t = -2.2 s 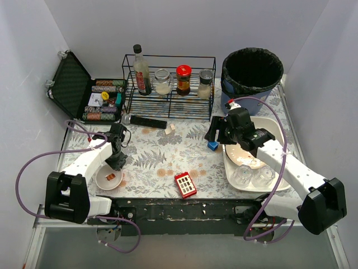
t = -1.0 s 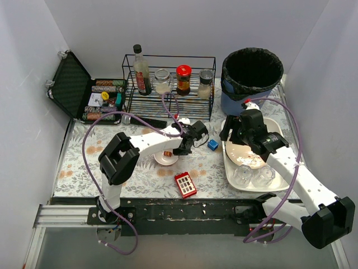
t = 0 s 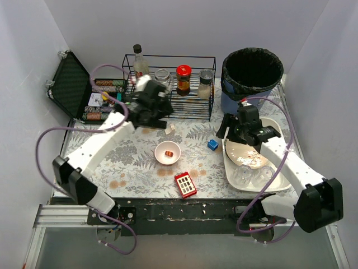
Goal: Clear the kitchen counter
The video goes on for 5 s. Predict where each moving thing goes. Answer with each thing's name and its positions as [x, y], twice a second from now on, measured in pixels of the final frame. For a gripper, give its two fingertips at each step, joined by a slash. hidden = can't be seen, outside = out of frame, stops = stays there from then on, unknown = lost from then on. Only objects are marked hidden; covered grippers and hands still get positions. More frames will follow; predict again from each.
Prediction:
orange and white bowl: [167, 153] [167, 153] [167, 153] [174, 147] [186, 132] [220, 82] [246, 65] [260, 63] [265, 64] stops
small brown food piece: [169, 154] [169, 154] [169, 154] [174, 148] [184, 135] [218, 89] [244, 73] [257, 69] hidden hidden hidden
robot's left gripper: [156, 117]/[170, 110] [124, 136]/[136, 127] [125, 135]/[137, 126] [126, 137]/[137, 128] [127, 136]/[138, 128] [127, 137]/[140, 128] [128, 140]/[141, 131] [129, 142]/[142, 133] [130, 142]/[142, 133] stops
robot's right gripper: [217, 134]/[231, 138] [186, 147]/[199, 147] [177, 152]/[187, 152] [178, 152]/[178, 152] [195, 131]/[195, 131] [227, 81]/[227, 81] [260, 68]/[261, 68] [279, 65]/[279, 65] [277, 64]/[277, 64] [280, 58]/[280, 58] [272, 60]/[272, 59]

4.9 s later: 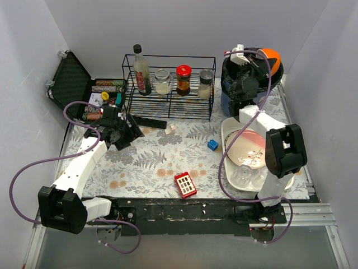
orange and white bowl: [267, 61] [263, 64] [266, 58] [282, 44] [264, 67] [248, 115] [246, 136] [247, 143] [247, 147] stops
robot's right gripper: [275, 58]/[275, 58] [268, 59]/[268, 59] [273, 55]/[273, 55] [294, 49]/[294, 49] [282, 66]/[282, 66] [265, 119]/[265, 119] [256, 142]/[256, 142] [259, 149]/[259, 150] [257, 152]/[258, 152] [256, 155]/[256, 156] [253, 154]/[258, 157]

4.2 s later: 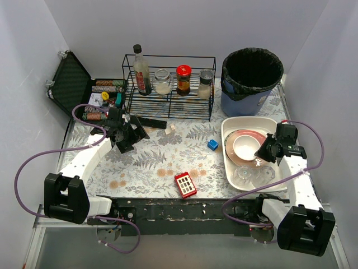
robot's right gripper: [257, 154]/[257, 154] [255, 156]/[256, 156] [252, 153]/[260, 158] [256, 147]/[267, 154] [257, 146]/[269, 154] [257, 146]/[269, 154] [259, 145]/[272, 153] [264, 137]/[278, 146] [250, 126]/[265, 133] [215, 133]/[231, 135] [199, 141]/[214, 140]

